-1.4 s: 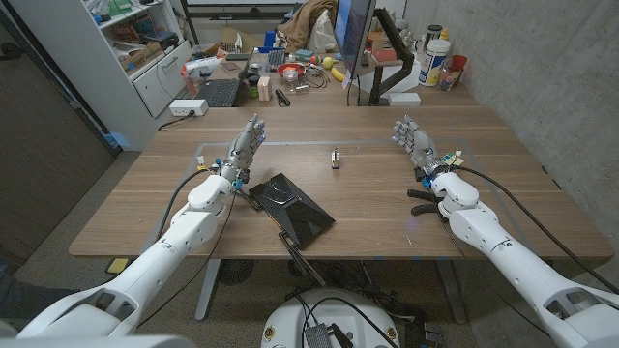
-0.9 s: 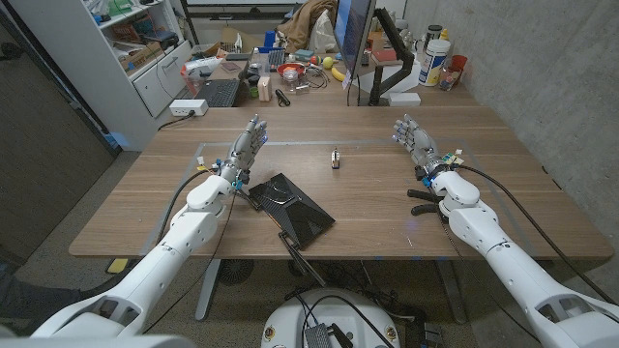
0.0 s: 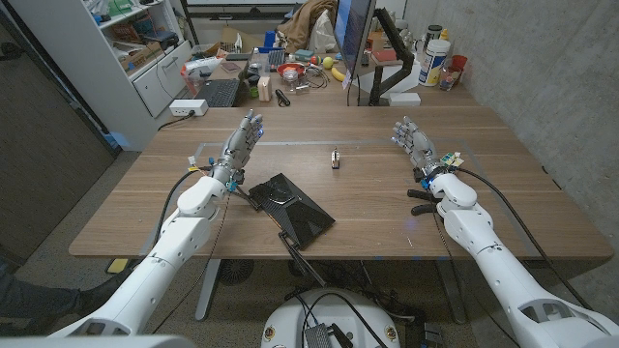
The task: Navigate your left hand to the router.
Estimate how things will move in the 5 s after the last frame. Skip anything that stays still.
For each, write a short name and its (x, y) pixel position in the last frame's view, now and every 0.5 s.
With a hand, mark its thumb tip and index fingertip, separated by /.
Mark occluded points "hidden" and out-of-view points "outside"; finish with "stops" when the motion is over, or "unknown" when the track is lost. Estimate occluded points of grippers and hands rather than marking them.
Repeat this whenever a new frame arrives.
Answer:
left robot hand: (260, 116)/(251, 110) (260, 115)/(252, 110) (261, 115)/(254, 111) (263, 116)/(256, 113) (265, 118)/(259, 114) (267, 118)/(262, 116) (270, 119)/(265, 118) (273, 122)/(268, 121) (278, 127)/(274, 125) (285, 135)/(281, 131) (292, 142)/(288, 137)
right robot hand: (397, 124)/(405, 117) (396, 124)/(405, 118) (395, 123)/(404, 117) (395, 120)/(404, 115) (395, 118)/(404, 112) (393, 116)/(402, 110) (393, 114)/(402, 108) stops

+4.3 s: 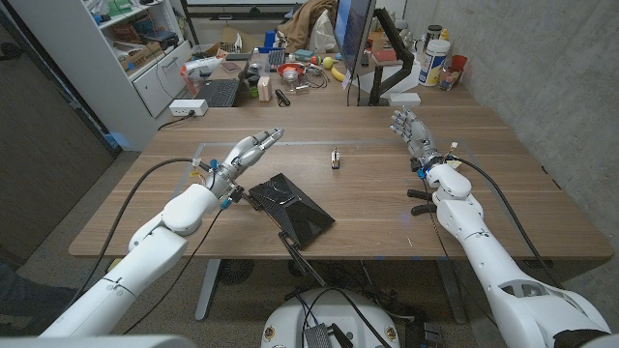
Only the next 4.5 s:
left robot hand: (282, 131)/(279, 129) (289, 139)/(285, 135) (294, 147)/(290, 140) (297, 154)/(294, 144) (301, 161)/(297, 148) (302, 167)/(297, 152) (303, 171)/(299, 155) (304, 177)/(300, 161) (304, 182)/(300, 168) (304, 187)/(301, 173)
right robot hand: (396, 111)/(404, 106) (396, 110)/(405, 106) (396, 110)/(406, 106) (397, 110)/(406, 106) (399, 109)/(407, 106) (398, 109)/(407, 106) (398, 109)/(407, 105) (399, 106)/(409, 102) (401, 102)/(412, 97) (404, 101)/(415, 96)

